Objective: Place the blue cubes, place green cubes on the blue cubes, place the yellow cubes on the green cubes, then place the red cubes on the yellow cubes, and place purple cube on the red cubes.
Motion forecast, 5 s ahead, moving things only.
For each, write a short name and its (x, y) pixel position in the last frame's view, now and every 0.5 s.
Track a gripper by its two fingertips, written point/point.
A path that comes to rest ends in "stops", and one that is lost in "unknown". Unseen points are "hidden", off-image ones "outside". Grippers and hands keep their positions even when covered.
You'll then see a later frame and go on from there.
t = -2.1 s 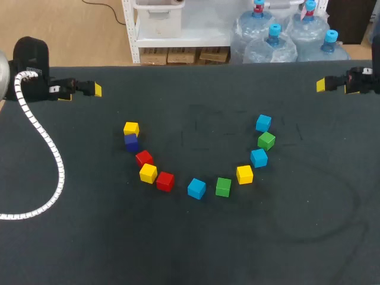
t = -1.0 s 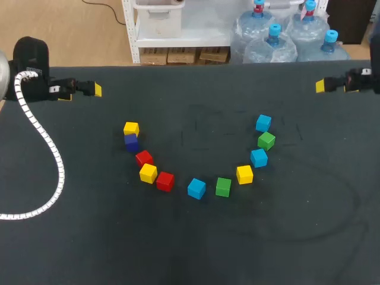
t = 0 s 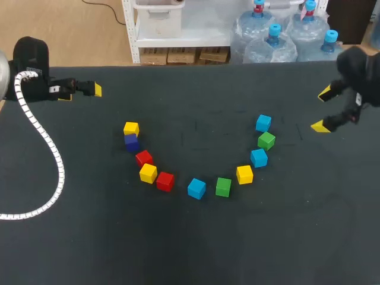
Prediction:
light blue cube: (259, 158) (259, 158) (259, 158) (259, 158) (259, 158) (259, 158) (259, 158) (259, 158) (258, 158) (252, 155) (242, 149)
robot's right gripper: (316, 128)/(322, 100) (325, 130)/(316, 100) (327, 127)/(312, 103) (309, 137)/(295, 112) (290, 148)/(274, 119) (279, 156)/(262, 129) (273, 159)/(258, 131) (270, 165)/(257, 136) (264, 160)/(257, 145) (262, 161)/(256, 148) (259, 155)/(255, 145)

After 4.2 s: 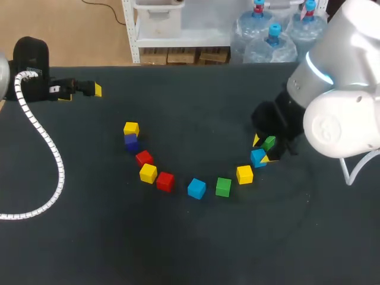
light blue cube: (258, 158) (248, 152) (237, 146) (226, 141) (208, 138) (199, 138) stops
robot's right gripper: (263, 160)/(257, 146) (261, 159)/(256, 149) (251, 151)/(249, 141) (228, 145)/(227, 134) (211, 142)/(211, 132) (201, 141)/(201, 131) stops

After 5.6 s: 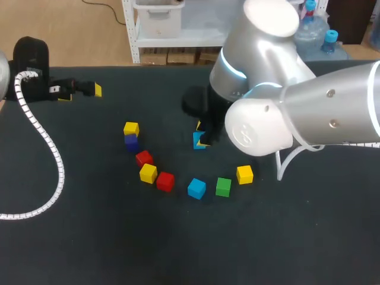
light blue cube: hidden hidden hidden (264, 123) (264, 123) (264, 123) (264, 123) (264, 123) (260, 121) (242, 121) (234, 126)
robot's right gripper: (201, 144)/(201, 131) (207, 142)/(207, 116) (230, 131)/(236, 105) (246, 126)/(255, 103) (259, 124)/(267, 107) (263, 126)/(268, 114) (265, 129)/(271, 118) (266, 130)/(270, 120) (263, 127)/(266, 118) (246, 127)/(247, 118) (230, 132)/(230, 124)

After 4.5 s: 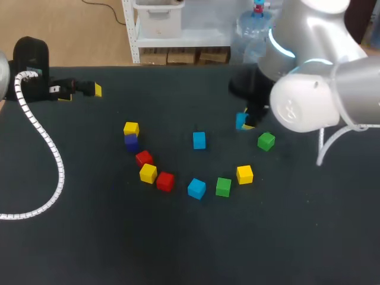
light blue cube: (242, 121) (234, 126) (225, 132) (218, 137) (218, 138) stops
robot's right gripper: (246, 127)/(247, 118) (230, 132)/(230, 124) (225, 137)/(224, 128) (223, 141)/(222, 132) (223, 143)/(223, 134) stops

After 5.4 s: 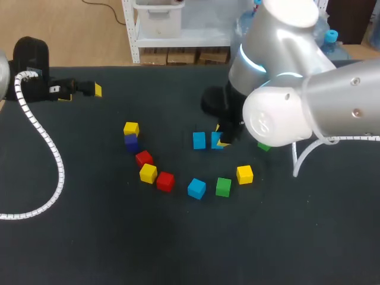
robot's left gripper: (70, 96)/(98, 93) (70, 96)/(98, 93) (70, 96)/(98, 93) (70, 96)/(98, 93) (70, 96)/(98, 93) (70, 96)/(98, 93) (70, 96)/(98, 93) (70, 96)/(98, 93) (70, 97)/(98, 93) (69, 95)/(98, 92) (72, 100)/(96, 115)
robot's right gripper: (221, 144)/(220, 135) (220, 144)/(219, 135) (219, 144)/(218, 134) (220, 145)/(218, 133) (221, 145)/(219, 128) (243, 137)/(238, 113) (280, 123)/(272, 99) (303, 129)/(291, 102) (311, 123)/(296, 98) stops

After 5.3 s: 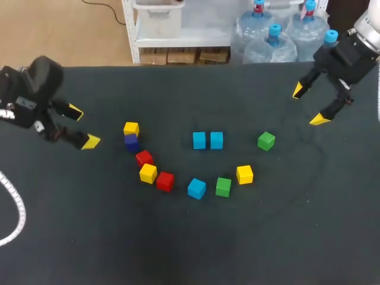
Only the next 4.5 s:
robot's left gripper: (79, 116)/(95, 141) (84, 113)/(86, 145) (87, 112)/(86, 146) (144, 122)/(128, 156) (170, 135)/(152, 166) (183, 154)/(165, 184) (196, 167)/(179, 196) (203, 171)/(186, 198) (204, 173)/(186, 199) (199, 182)/(191, 194)

